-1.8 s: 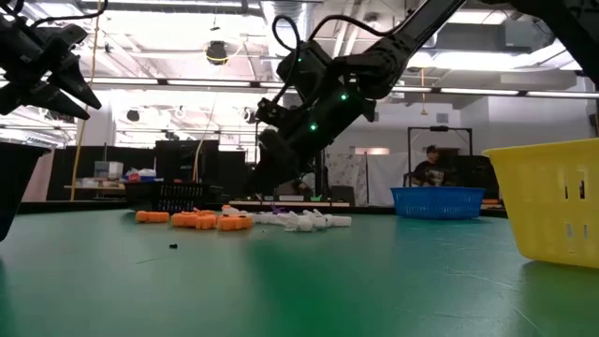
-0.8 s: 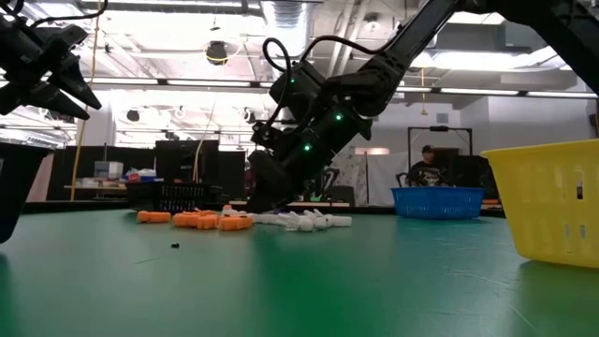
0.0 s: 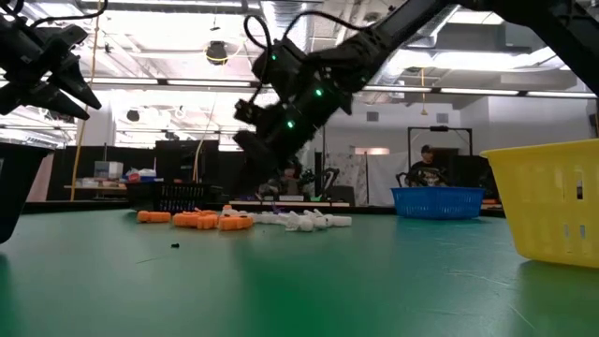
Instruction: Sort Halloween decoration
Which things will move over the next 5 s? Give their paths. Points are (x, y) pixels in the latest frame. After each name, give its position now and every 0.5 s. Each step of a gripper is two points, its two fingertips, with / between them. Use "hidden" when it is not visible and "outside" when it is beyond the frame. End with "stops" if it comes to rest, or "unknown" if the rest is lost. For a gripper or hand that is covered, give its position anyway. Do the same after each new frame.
purple toy spider: (233, 196) (213, 133) (199, 139) (188, 168) (184, 204) stops
robot's right gripper: (233, 191)/(235, 191) (208, 124)/(209, 124) (191, 119)/(193, 119) (180, 138)/(185, 140) (199, 114)/(206, 122) (301, 68)/(302, 73) (281, 125)/(282, 129) (268, 192)/(273, 191) (270, 215)/(274, 213) (276, 217)/(277, 216) (272, 191)/(272, 191)

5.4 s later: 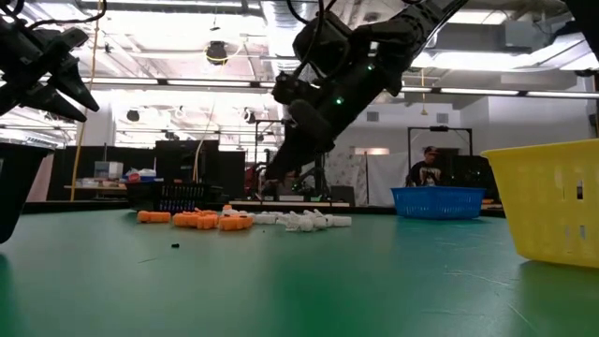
purple toy spider: (276, 213) (276, 213) (276, 213) (274, 210) (255, 188) (210, 158) (196, 178) (181, 197) (175, 205) stops
robot's right gripper: (266, 176)/(270, 176) (270, 213)/(274, 209) (279, 218)/(281, 215) (280, 217)/(280, 216) (259, 180)/(259, 180) (198, 144)/(199, 144) (180, 162)/(186, 162) (223, 109)/(229, 110) (335, 82)/(335, 84) (304, 137)/(306, 140) (282, 198)/(289, 195)

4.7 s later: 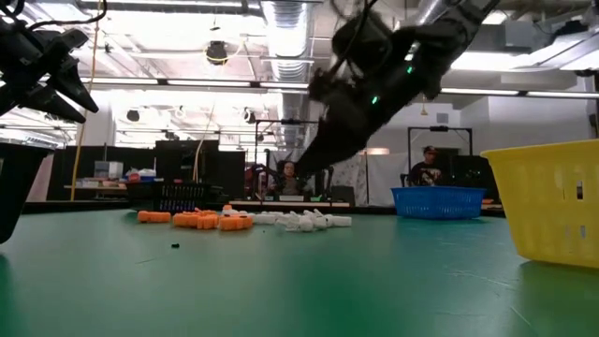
purple toy spider: hidden hidden hidden (277, 205) (245, 164) (212, 123) (193, 134) (181, 153) (173, 198) (169, 204) (168, 205)
robot's right gripper: (294, 169)/(298, 172) (279, 207)/(287, 203) (285, 224)/(293, 222) (287, 228)/(289, 228) (259, 194)/(260, 194) (206, 114)/(208, 114) (179, 127)/(180, 128) (180, 142)/(184, 143) (173, 139)/(182, 143) (172, 78)/(179, 89) (132, 160)/(139, 164)

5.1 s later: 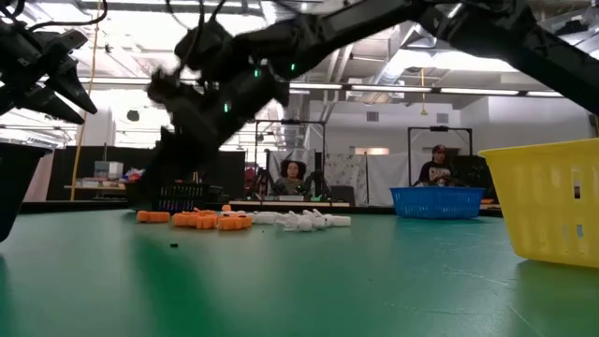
orange toy pumpkin: (153, 216) (153, 216) (164, 193) (235, 74) hidden (592, 14) hidden hidden hidden hidden hidden
robot's right gripper: (135, 184)/(141, 185) (152, 218)/(156, 217) (154, 214)/(155, 214) (202, 72)/(202, 73) outside outside outside outside (367, 56)/(374, 78) (246, 109)/(265, 121) (218, 169)/(239, 175)

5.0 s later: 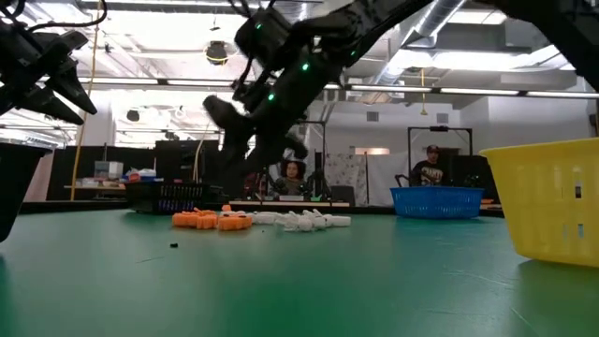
orange toy pumpkin: (228, 211) (228, 211) (232, 213) (233, 213) (206, 149) (267, 85) (488, 66) hidden hidden hidden hidden
robot's right gripper: (218, 169)/(239, 175) (223, 193)/(245, 196) (223, 210)/(244, 212) (228, 212)/(231, 212) (200, 143)/(203, 144) (263, 81)/(265, 83) (459, 39)/(460, 43) outside outside (379, 102)/(383, 119) (246, 140)/(264, 150)

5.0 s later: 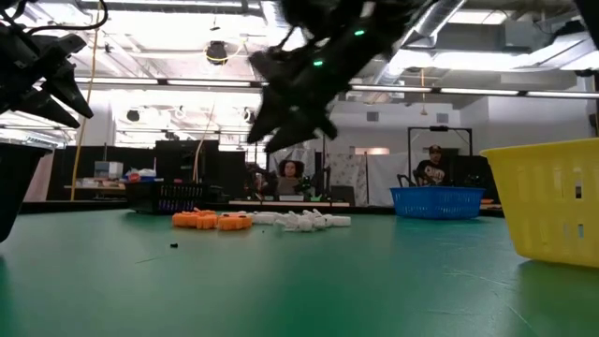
orange toy pumpkin: (207, 214) (207, 214) (209, 214) (218, 199) (278, 119) (459, 37) hidden hidden hidden hidden hidden
robot's right gripper: (246, 140)/(264, 150) (190, 175)/(212, 181) (196, 220)/(218, 221) (208, 220)/(212, 220) (254, 109)/(257, 111) (477, 8)/(477, 13) outside outside (462, 87)/(466, 109) (258, 32)/(266, 53) (218, 87)/(223, 98)

